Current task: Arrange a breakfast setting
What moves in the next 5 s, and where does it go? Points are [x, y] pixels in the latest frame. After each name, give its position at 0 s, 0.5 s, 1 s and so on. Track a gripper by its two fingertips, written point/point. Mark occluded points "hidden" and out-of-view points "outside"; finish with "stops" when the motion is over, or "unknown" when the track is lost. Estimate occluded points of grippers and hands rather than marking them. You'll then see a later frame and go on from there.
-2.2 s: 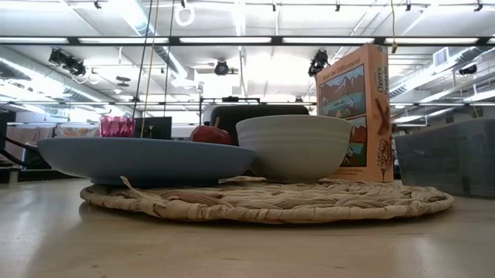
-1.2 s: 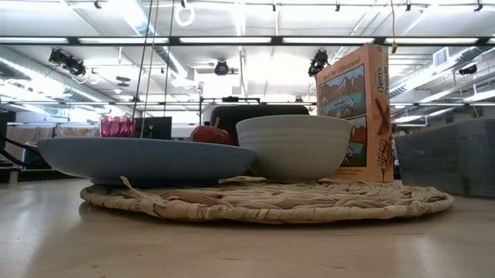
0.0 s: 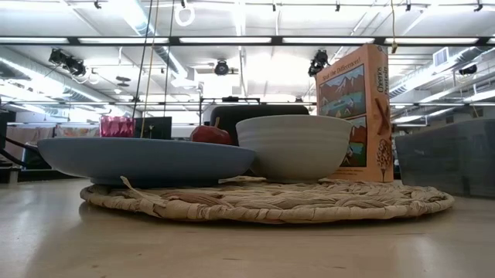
metal spoon: hidden hidden hidden hidden [435, 45] [422, 68] [402, 106] [381, 145] [375, 164] [378, 171] [381, 178]
robot's right gripper: outside outside outside outside [394, 47]/[395, 48] [371, 116]/[372, 117] [353, 159]/[354, 159] [341, 172]/[342, 172] [341, 173]/[344, 174] [340, 172]/[348, 174] [347, 132]/[354, 133]

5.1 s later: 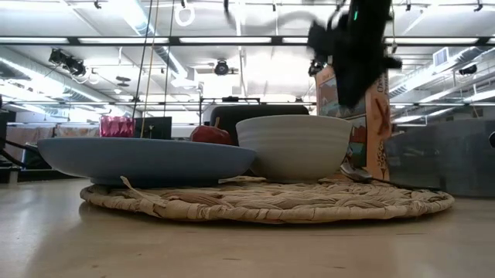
pink translucent cup: [116, 147] [116, 147] [116, 147] [114, 146] [114, 140] [113, 134] [113, 126] [126, 99] [180, 46] [222, 32] [241, 31]
gray plastic bin: [442, 158] [442, 158] [442, 158] [442, 158] [445, 158] [447, 158] [451, 158] [456, 158] stops
robot's left gripper: outside [134, 52]/[147, 46] [121, 100]/[135, 103] [116, 123]/[127, 127] [122, 126]/[124, 127] [123, 124]/[124, 124] [124, 108]/[124, 108] [133, 82]/[133, 82] [175, 8]/[175, 7] outside outside
robot's right gripper: [343, 112]/[349, 113] outside outside outside [420, 42]/[413, 54] [379, 125]/[371, 128] [414, 147]/[401, 151] [382, 96]/[372, 102] [284, 7]/[282, 30] [238, 13]/[241, 35] [234, 36]/[233, 58]

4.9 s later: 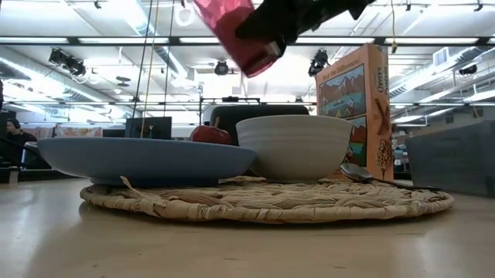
pink translucent cup: [239, 31] [249, 32] [254, 40] [251, 40] [264, 42] [314, 62] [331, 98] [330, 123] [328, 133] [328, 140] [327, 141]
robot's left gripper: outside outside outside [237, 1]/outside outside outside outside outside outside stops
robot's right gripper: [234, 34]/[235, 55] [236, 32]/[233, 56] [247, 34]/[241, 62] [244, 39]/[240, 61] [259, 43]/[254, 65] [303, 72]/[303, 86] [313, 115]/[325, 121] [304, 132]/[321, 137] [303, 144]/[323, 147] [304, 150]/[324, 151] [302, 150]/[323, 152]

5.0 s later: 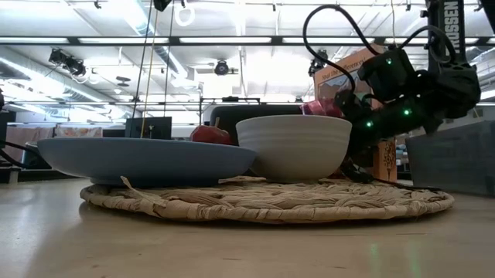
robot's left gripper: outside outside outside outside outside outside outside [204, 1]/outside [221, 8]/outside [276, 65]/[277, 58] [300, 89]/[302, 86]
robot's right gripper: [302, 150]/[323, 152] [301, 147]/[322, 151] [302, 143]/[323, 148] [313, 142]/[330, 148] [314, 145]/[329, 152] [314, 146]/[330, 153] [311, 144]/[326, 150] [308, 143]/[324, 150] [305, 135]/[318, 142] [306, 140]/[320, 148] [307, 143]/[322, 148]

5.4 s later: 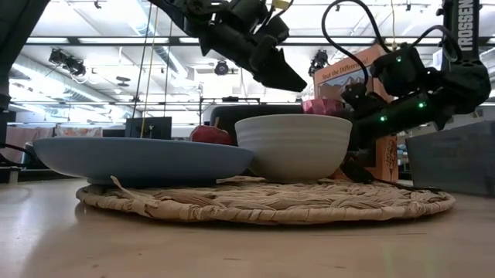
robot's left gripper: [304, 88]/[305, 84] [306, 88]/[308, 84] [305, 90]/[306, 86] [303, 88]/[305, 83] [296, 76]/[297, 69] [274, 37]/[273, 22] [237, 22]/[237, 10] [219, 41]/[218, 30] [176, 51]/[172, 40] [152, 55]/[146, 45] [145, 59]/[139, 48]
robot's right gripper: [306, 144]/[319, 147] [311, 157]/[322, 160] [318, 157]/[328, 161] [332, 152]/[340, 156] [345, 124]/[349, 133] [352, 68]/[349, 87] outside [336, 31]/[333, 36] [362, 19]/[358, 24] [383, 22]/[378, 28] [383, 26]/[379, 31]

